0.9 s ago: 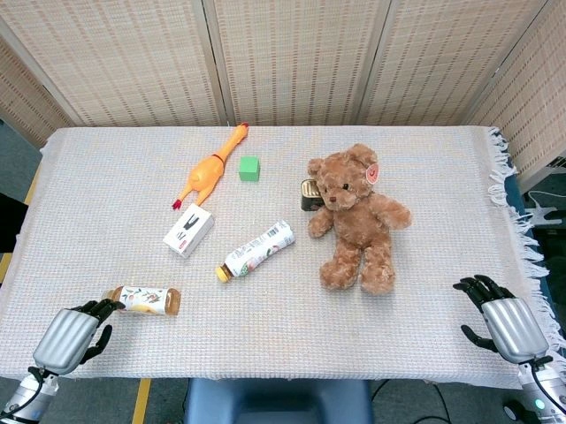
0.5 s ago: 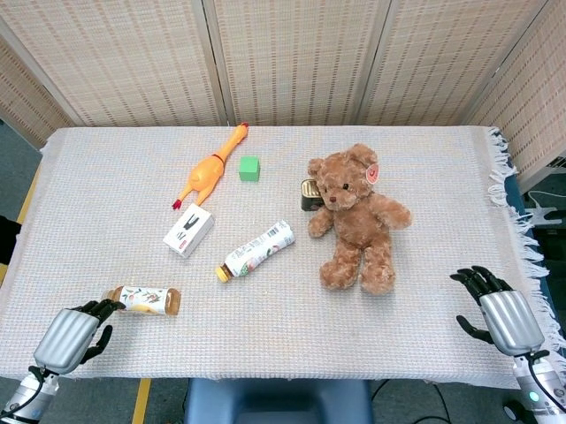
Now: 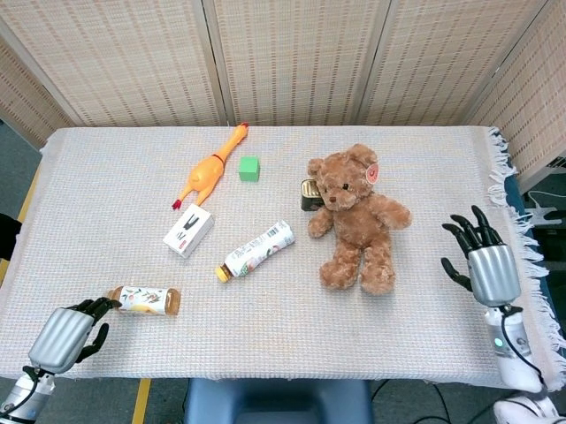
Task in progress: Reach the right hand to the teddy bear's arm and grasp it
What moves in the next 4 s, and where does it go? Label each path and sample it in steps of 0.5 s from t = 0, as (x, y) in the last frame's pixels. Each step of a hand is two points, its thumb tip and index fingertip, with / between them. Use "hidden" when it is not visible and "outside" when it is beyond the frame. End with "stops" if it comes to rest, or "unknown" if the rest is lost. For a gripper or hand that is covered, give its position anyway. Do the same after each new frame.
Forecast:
right robot hand: (443, 259)/(443, 225) (408, 238)/(404, 209) (402, 231)/(399, 208) (402, 228)/(401, 208) (404, 226)/(404, 210) (405, 226)/(405, 211) (406, 224)/(405, 210) (407, 222)/(406, 207) (411, 254)/(412, 214)

